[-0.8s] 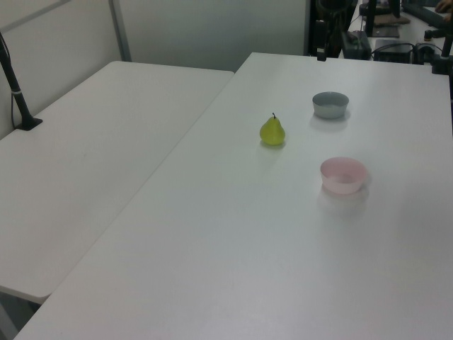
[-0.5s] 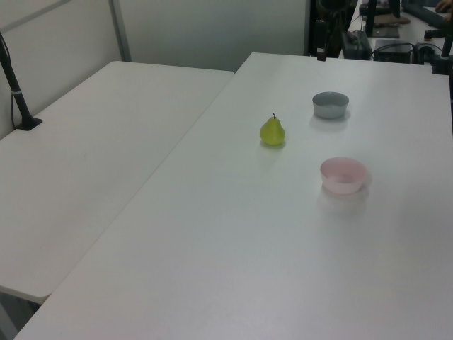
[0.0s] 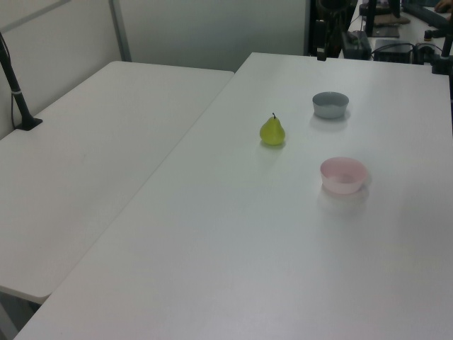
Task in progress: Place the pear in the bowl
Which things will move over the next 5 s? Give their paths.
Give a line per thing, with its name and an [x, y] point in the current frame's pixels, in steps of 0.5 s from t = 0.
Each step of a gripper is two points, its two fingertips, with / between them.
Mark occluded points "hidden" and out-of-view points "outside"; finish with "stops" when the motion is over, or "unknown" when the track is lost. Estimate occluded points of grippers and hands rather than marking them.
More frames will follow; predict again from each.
gripper: [335, 44]/[322, 59] [335, 44]/[322, 59] [335, 44]/[322, 59] [335, 44]/[323, 59] [334, 44]/[322, 59] [319, 58]/[307, 73] [295, 82]/[284, 96] [286, 101]/[275, 116] [282, 110]/[272, 126] [281, 118]/[272, 134] [276, 122]/[268, 135]

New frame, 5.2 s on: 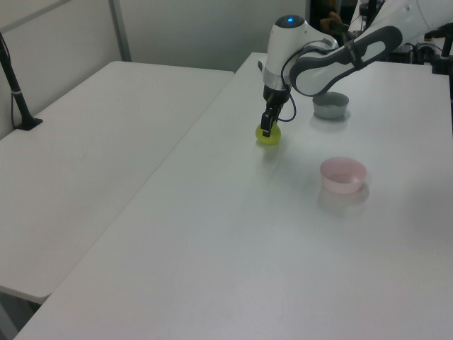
green pear: [268, 132] [268, 131] [270, 127] [282, 126] [312, 136] [333, 151] [343, 161] [344, 168] [347, 171] stops
gripper: [274, 122]/[268, 134] [274, 121]/[267, 133] [275, 116]/[268, 128] [285, 114]/[279, 127] [315, 123]/[312, 138] [337, 141]/[339, 157] [344, 149]/[346, 165] [345, 155]/[347, 171] [343, 150]/[346, 174] [331, 127]/[331, 150] [324, 78]/[317, 96]

